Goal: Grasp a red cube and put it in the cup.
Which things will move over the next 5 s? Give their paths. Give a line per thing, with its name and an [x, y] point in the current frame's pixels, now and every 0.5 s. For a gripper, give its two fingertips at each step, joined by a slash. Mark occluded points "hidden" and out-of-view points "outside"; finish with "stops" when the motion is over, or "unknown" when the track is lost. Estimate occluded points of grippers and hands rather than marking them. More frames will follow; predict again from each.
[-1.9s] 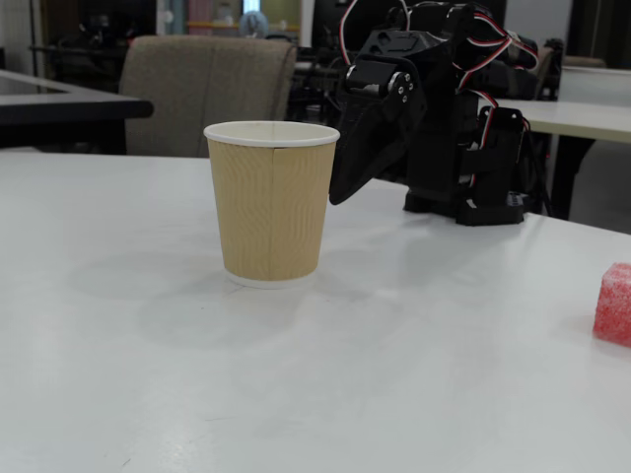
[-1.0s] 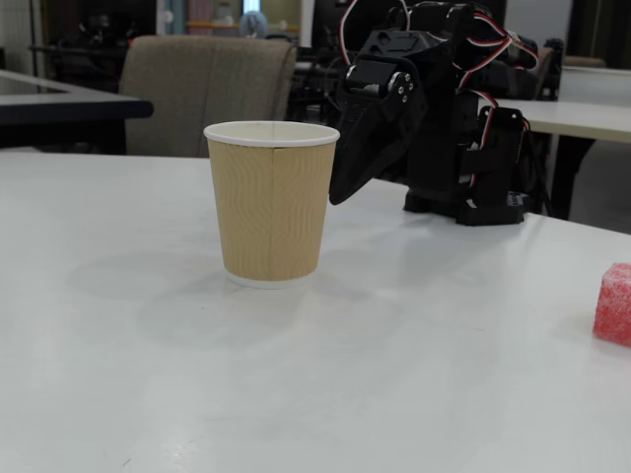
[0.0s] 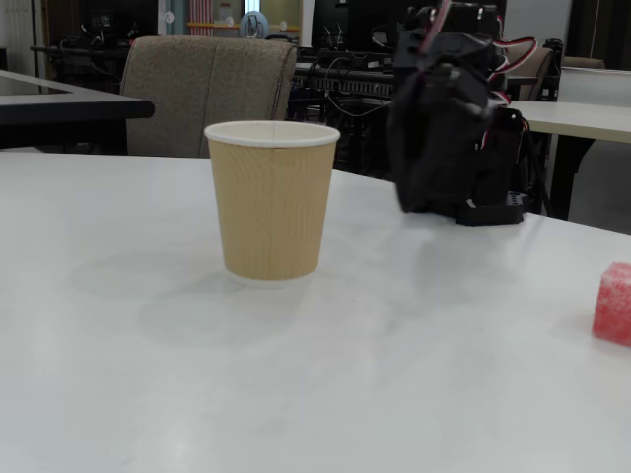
red foam cube: [621, 305] [621, 305] [621, 305] [621, 305] [621, 305] [621, 305] [623, 308] [629, 317] hidden hidden hidden
black robot gripper: [407, 210]/[399, 184] [485, 221]/[514, 210] [506, 244]/[547, 240] [514, 236]/[563, 234] [525, 234]/[580, 234] [529, 255]/[588, 255] [539, 288]/[601, 288] [551, 325]/[622, 325] [545, 327]/[629, 328] [549, 324]/[629, 324] [606, 321]/[629, 318]

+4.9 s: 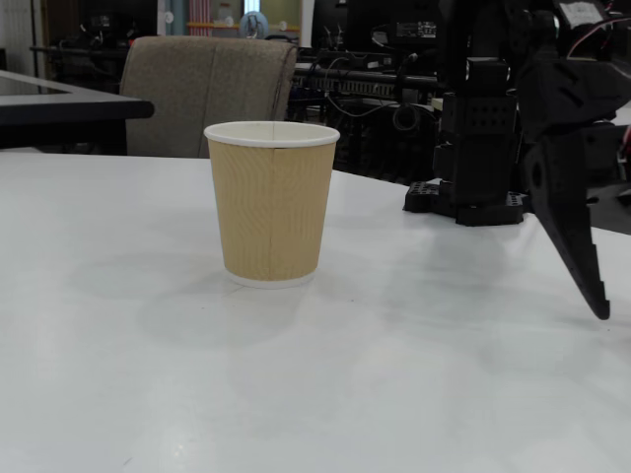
red foam cube: hidden hidden hidden [625, 328] [622, 296] [617, 242] [590, 173] [494, 146] [415, 127] [389, 103] [360, 87]
black robot gripper: [604, 318]/[629, 315] [610, 333]/[629, 331] [611, 345]/[629, 343] [608, 350]/[629, 346] [598, 320]/[629, 312] [587, 269]/[629, 256] [546, 208]/[623, 186] [463, 181]/[534, 170] [396, 160]/[458, 159] [370, 136]/[431, 135] [341, 117]/[399, 116]

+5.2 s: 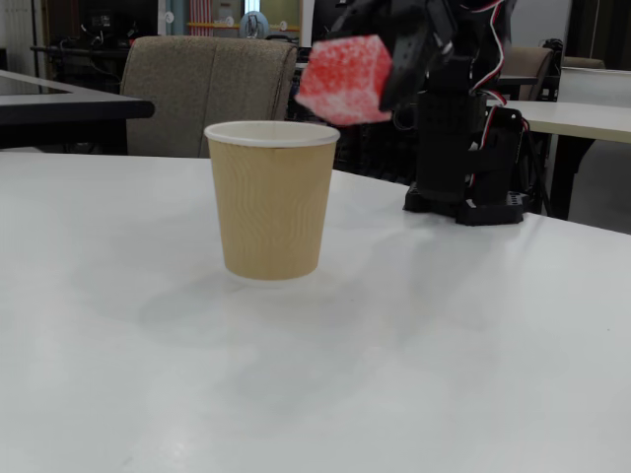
red foam cube: [345, 81] [327, 63] [298, 66] [274, 72] [270, 80] hidden hidden hidden hidden hidden hidden
black robot gripper: [327, 108]/[384, 108] [310, 92]/[364, 90] [284, 98]/[329, 93] [262, 107]/[300, 98] [262, 113]/[300, 105] [262, 114]/[342, 92] [260, 113]/[330, 92] [254, 74]/[303, 37] [277, 90]/[300, 70] [295, 103]/[293, 99] [234, 85]/[234, 71]

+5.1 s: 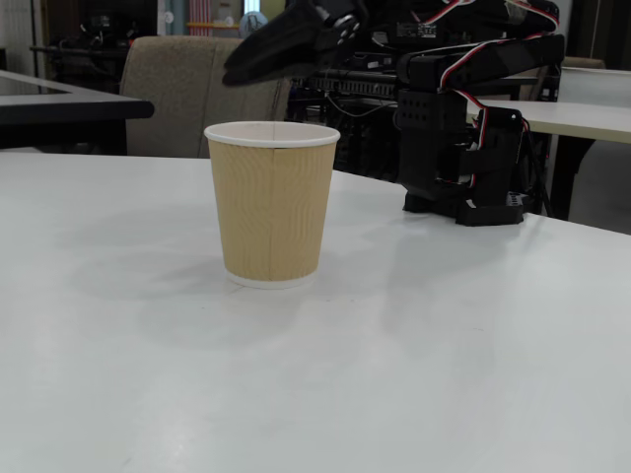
black robot gripper: [226, 83]/[226, 67] [256, 117]/[252, 105] [331, 191]/[328, 181] [352, 207]/[349, 196] [366, 224]/[362, 217] [351, 212]/[347, 202] [344, 205]/[340, 193] [331, 202]/[327, 196] [325, 199]/[319, 186] stops

